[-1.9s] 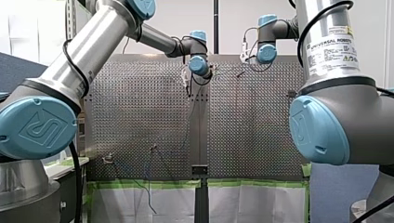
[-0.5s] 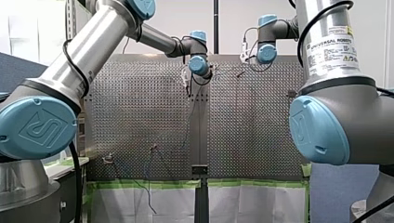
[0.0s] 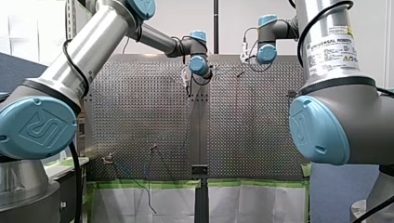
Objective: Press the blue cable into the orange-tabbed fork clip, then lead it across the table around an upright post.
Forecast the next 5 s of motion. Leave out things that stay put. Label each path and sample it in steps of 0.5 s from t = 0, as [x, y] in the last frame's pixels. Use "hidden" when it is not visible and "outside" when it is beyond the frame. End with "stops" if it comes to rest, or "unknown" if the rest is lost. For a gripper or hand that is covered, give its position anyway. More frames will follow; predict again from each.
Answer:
robot's right gripper: [261, 58] [261, 58] [261, 58] [261, 58] [261, 58] [261, 58] [261, 58] [265, 58] [266, 59] [269, 60] [270, 61]

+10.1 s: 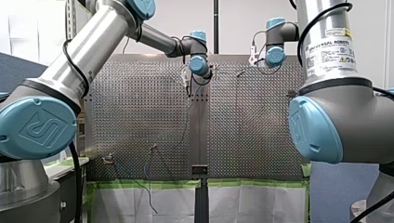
robot's left gripper: [209, 74] [209, 74] [209, 74] [209, 74] [209, 74] [209, 74] [213, 85] [213, 83] [209, 67] [207, 68] [207, 78]
robot's right gripper: [271, 61] [271, 61] [271, 61] [271, 61] [271, 61] [271, 60] [259, 67] [258, 67] [259, 49] [261, 54] [265, 58]

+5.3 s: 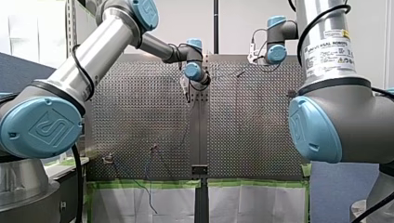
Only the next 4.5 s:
blue cable: [187, 128] [188, 129] [189, 126] [193, 123] [197, 121] [200, 118] [203, 116] [204, 118] stops
robot's left gripper: [207, 80] [207, 86] [207, 86] [206, 86] [205, 86] [205, 87] [205, 87] [205, 88] [203, 92] [205, 96]
robot's right gripper: [267, 59] [268, 68] [265, 93] [267, 117] [272, 128] [282, 141] [295, 157] [302, 173] stops

